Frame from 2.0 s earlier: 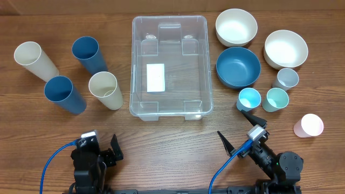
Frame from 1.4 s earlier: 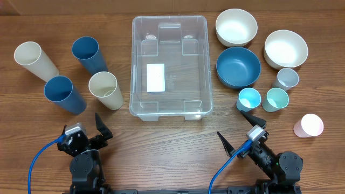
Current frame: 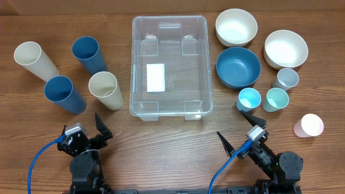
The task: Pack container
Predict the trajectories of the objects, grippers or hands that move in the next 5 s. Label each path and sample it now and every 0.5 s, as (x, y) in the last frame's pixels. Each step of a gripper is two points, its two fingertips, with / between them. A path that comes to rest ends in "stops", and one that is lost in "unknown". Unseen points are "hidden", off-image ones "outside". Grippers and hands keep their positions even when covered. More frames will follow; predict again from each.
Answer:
robot's right gripper: (218, 132)/(240, 112) (218, 132)/(240, 112) (218, 130)/(241, 110) (236, 118)/(263, 113) (248, 89)/(277, 89) (240, 50)/(267, 49) (241, 56)/(267, 58) (239, 67)/(261, 73) (240, 70)/(260, 79) (249, 73)/(254, 75) (251, 74)/(253, 75)

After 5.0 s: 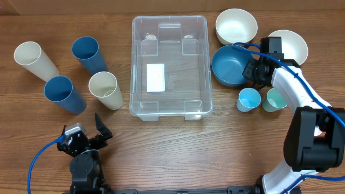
blue bowl: (233, 66) (233, 66) (232, 68) (235, 41) (209, 25) (162, 41) (168, 44) (170, 55) stops
robot's right gripper: (251, 74)/(253, 75) (250, 76)/(250, 76) (251, 75)/(251, 75) (265, 47)/(265, 47) (221, 22)/(221, 22) (184, 37)/(185, 37) (189, 41)/(191, 41) (187, 44)/(193, 44) (205, 15)/(217, 15) (316, 27)/(328, 35) (296, 53)/(306, 60)

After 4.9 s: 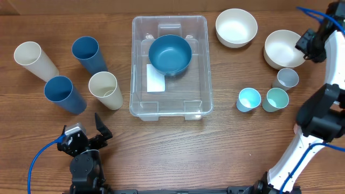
white bowl: (286, 50) (286, 50) (286, 50) (292, 29) (298, 9) (249, 24) (199, 38) (170, 52) stops
robot's right gripper: (300, 49)/(309, 56) (296, 57)/(305, 64) (296, 64)/(302, 70) (300, 63)/(300, 63) (318, 19)/(318, 19) (212, 22)/(212, 22) (191, 42)/(191, 42) (183, 43)/(196, 42) (194, 15)/(211, 15) (249, 15)/(263, 22) (243, 36)/(254, 42)

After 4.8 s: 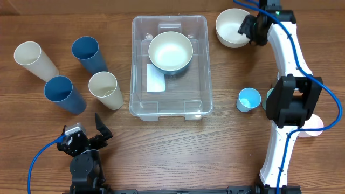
white bowl: (237, 28) (238, 20) (240, 13) (230, 10) (180, 29) (170, 43) (170, 50) stops
robot's right gripper: (242, 32)/(254, 39) (244, 41)/(252, 47) (248, 47)/(248, 47) (262, 10)/(262, 10) (199, 31)/(199, 31) (190, 44)/(192, 43) (182, 46)/(198, 45) (216, 26)/(237, 29) (266, 16)/(291, 27) (296, 57)/(318, 73) (284, 77)/(302, 92)

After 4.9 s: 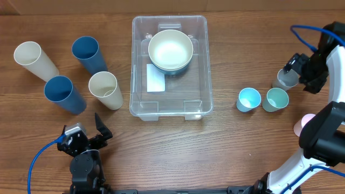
small grey cup: (286, 79) (292, 65) (298, 51) (265, 44) (193, 55) (177, 79) (167, 88) (168, 86) (170, 81) (175, 85) (177, 89)
robot's right gripper: (284, 75)/(303, 89) (285, 85)/(298, 95) (294, 84)/(294, 84) (280, 29)/(280, 29) (195, 58)/(196, 58) (187, 78)/(188, 78) (174, 87)/(174, 87) (177, 85)/(177, 85) (178, 83)/(188, 82) (182, 79)/(187, 78) (181, 77)/(184, 77)

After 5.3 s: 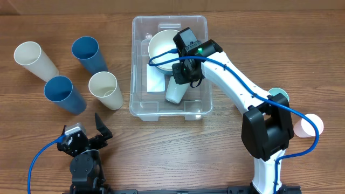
small grey cup: (177, 90) (178, 90) (178, 91) (179, 92) (183, 98) (183, 99) (180, 95) (178, 93) (180, 88) (178, 91) hidden
robot's right gripper: (179, 79)/(184, 78) (181, 80)/(191, 77) (180, 81)/(188, 77) (177, 86)/(184, 81) (179, 84)/(179, 84) (181, 92)/(191, 86) (182, 94)/(191, 89) (178, 92)/(187, 87) (177, 90)/(177, 90) (177, 98)/(177, 98) (177, 91)/(177, 91)

